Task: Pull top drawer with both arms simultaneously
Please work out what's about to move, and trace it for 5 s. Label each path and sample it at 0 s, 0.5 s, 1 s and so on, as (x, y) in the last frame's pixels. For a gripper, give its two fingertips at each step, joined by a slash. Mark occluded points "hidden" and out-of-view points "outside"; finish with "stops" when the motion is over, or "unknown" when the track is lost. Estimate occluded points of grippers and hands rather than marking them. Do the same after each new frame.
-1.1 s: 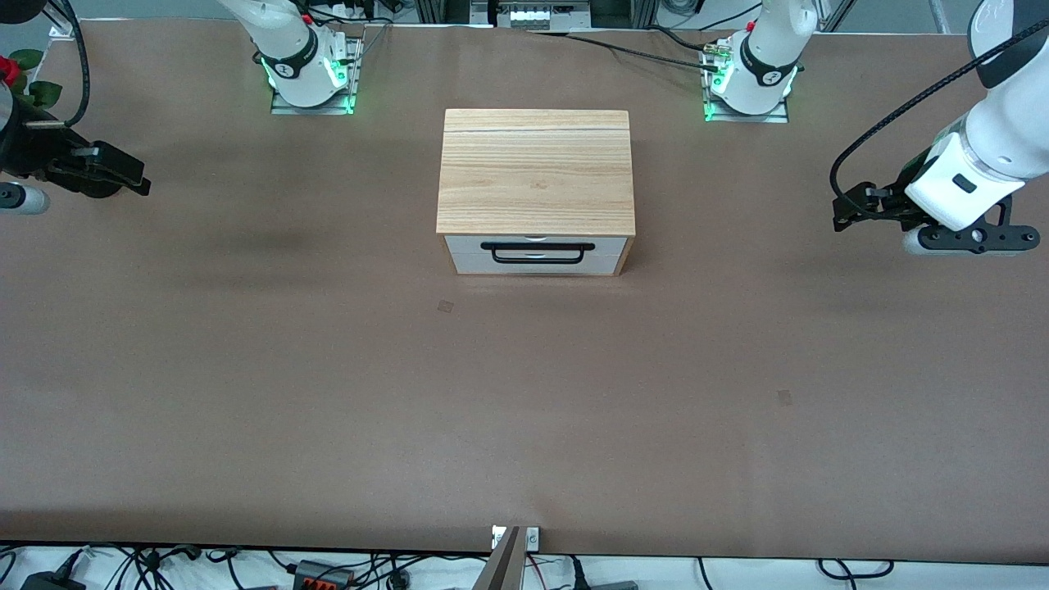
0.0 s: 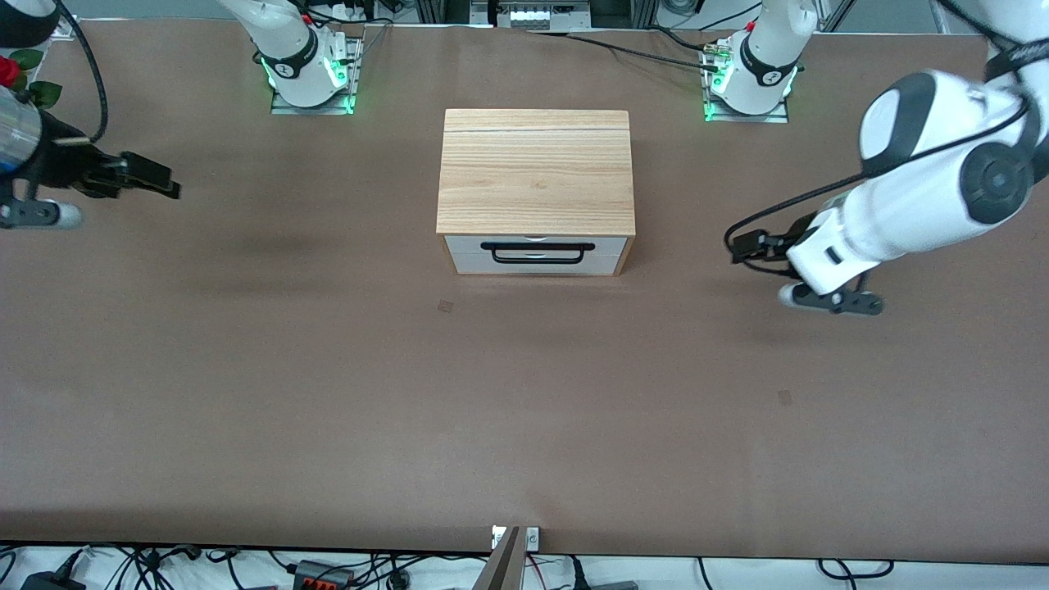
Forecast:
white-fronted top drawer with black handle: (536, 192) (536, 192) (536, 192) (536, 192) (536, 192) (536, 194) (536, 197) (536, 199) (535, 218) (534, 239) (534, 244)
robot's left gripper: (736, 257)/(788, 264) (650, 274)/(690, 279) (605, 278)/(629, 287) (589, 267)/(597, 282) (571, 251)/(575, 260) (571, 250)/(574, 256) (571, 253)/(572, 256) (571, 259)/(572, 262) (571, 290)/(571, 294) (570, 308)/(571, 311) (585, 323)/(585, 327)
robot's right gripper: (119, 192)/(175, 193) (239, 219)/(273, 213) (384, 260)/(407, 252) (474, 264)/(487, 247) (500, 268)/(503, 248) (507, 259)/(507, 250) (507, 258)/(507, 254) (507, 263)/(507, 259) (504, 294)/(504, 290) (503, 311)/(503, 308) (491, 320)/(491, 309)

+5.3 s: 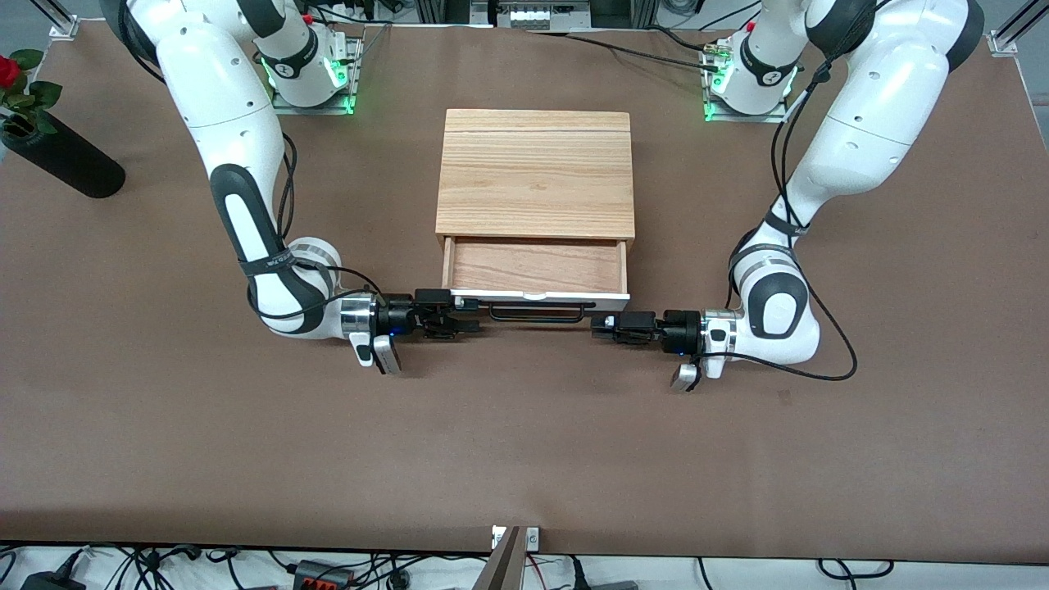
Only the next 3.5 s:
robot's left gripper: (591, 323)/(592, 332) (619, 341)/(622, 357) (671, 340)/(683, 360) (748, 307)/(782, 333) (835, 272)/(887, 294) (869, 255)/(929, 271) (845, 226)/(905, 235) (847, 225)/(908, 231)
robot's right gripper: (479, 324)/(478, 304) (446, 322)/(454, 299) (345, 322)/(375, 295) (245, 298)/(294, 281) (146, 241)/(210, 231) (98, 209)/(163, 206) (95, 192)/(157, 192) (86, 191)/(149, 192)

